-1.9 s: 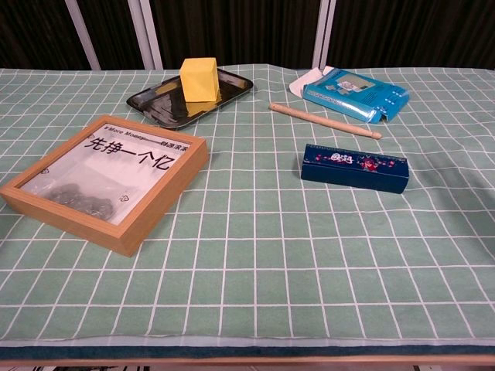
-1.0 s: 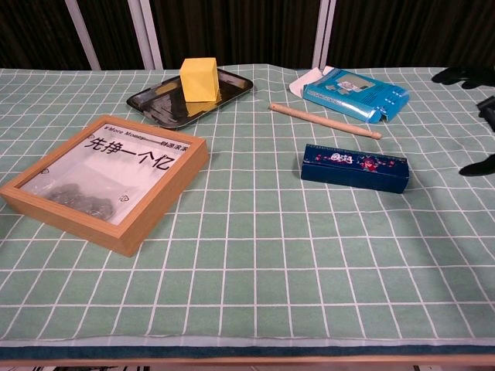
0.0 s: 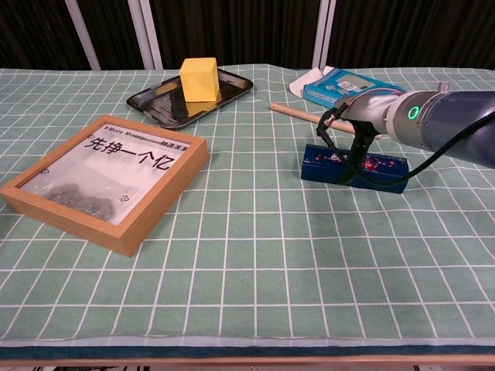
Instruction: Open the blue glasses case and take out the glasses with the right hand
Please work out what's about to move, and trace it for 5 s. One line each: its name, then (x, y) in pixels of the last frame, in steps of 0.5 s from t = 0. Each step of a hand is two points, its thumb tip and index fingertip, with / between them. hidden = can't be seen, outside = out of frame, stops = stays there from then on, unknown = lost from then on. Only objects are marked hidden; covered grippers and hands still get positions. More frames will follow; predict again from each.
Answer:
right robot hand: (340, 183)/(319, 134) (332, 193)/(311, 148) (330, 182)/(311, 147) (328, 178)/(309, 148) (328, 178)/(309, 150) (330, 178)/(312, 151) (333, 176)/(313, 151) (335, 169)/(316, 146) (338, 156)/(317, 138) (322, 126)/(302, 100) (353, 135)/(332, 104)

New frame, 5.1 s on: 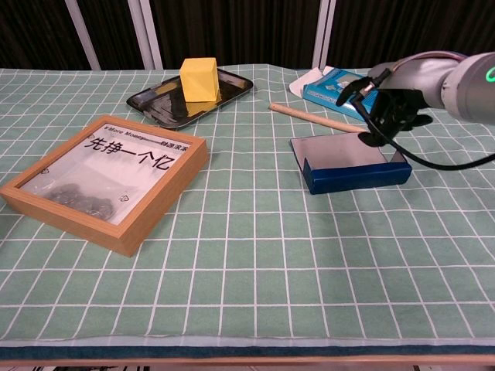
blue glasses case: (350, 163) (350, 163) (350, 163) (336, 176) (350, 192) (377, 203) (401, 210) (416, 211) (424, 206) stops
black wire-frame glasses: hidden hidden hidden hidden (373, 196) (397, 196) (412, 194) (416, 190) (413, 185) stops
right robot hand: (360, 137)/(338, 104) (367, 182)/(344, 151) (346, 196)/(325, 166) (350, 210)/(331, 191) (394, 224)/(374, 213) (440, 219)/(420, 211) (473, 213)/(453, 207) (476, 202)/(461, 196) (462, 186)/(447, 177) (459, 180)/(437, 158) (443, 161)/(431, 145)

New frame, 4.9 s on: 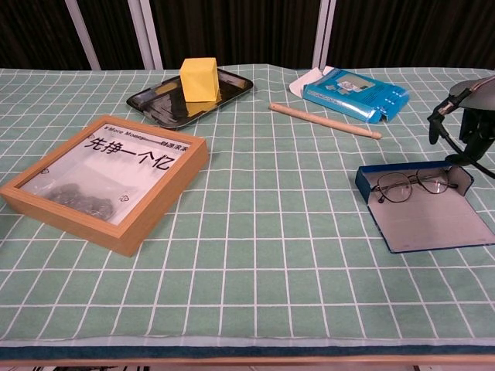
blue glasses case: (424, 206) (424, 206) (424, 206) (424, 206) (425, 208) (426, 209) (425, 209) (418, 204) (398, 191) (374, 171) (366, 158)
black wire-frame glasses: (413, 185) (413, 185) (413, 185) (413, 185) (415, 186) (416, 187) (415, 187) (408, 181) (391, 166) (372, 149) (365, 137)
right robot hand: (446, 159)/(433, 142) (430, 168)/(420, 154) (417, 173)/(409, 162) (420, 173)/(413, 166) (422, 175)/(415, 169) (422, 176)/(415, 169) (421, 176)/(415, 168) (413, 169)/(408, 161) (397, 154)/(391, 148) (379, 139)/(374, 129) (372, 130)/(369, 117)

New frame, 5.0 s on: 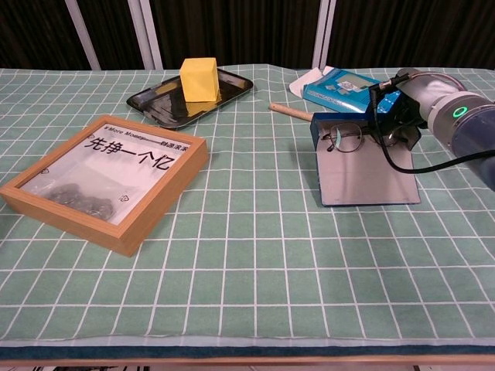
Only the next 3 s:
blue glasses case: (366, 158) (367, 151) (367, 150) (368, 150) (360, 136) (357, 126) (356, 128)
black wire-frame glasses: (365, 137) (367, 138) (373, 166) (384, 197) (386, 203) stops
right robot hand: (372, 130)/(369, 117) (374, 124)/(371, 110) (374, 124)/(371, 109) (373, 124)/(370, 110) (367, 111)/(363, 96) (365, 99)/(357, 72) (363, 107)/(360, 68)

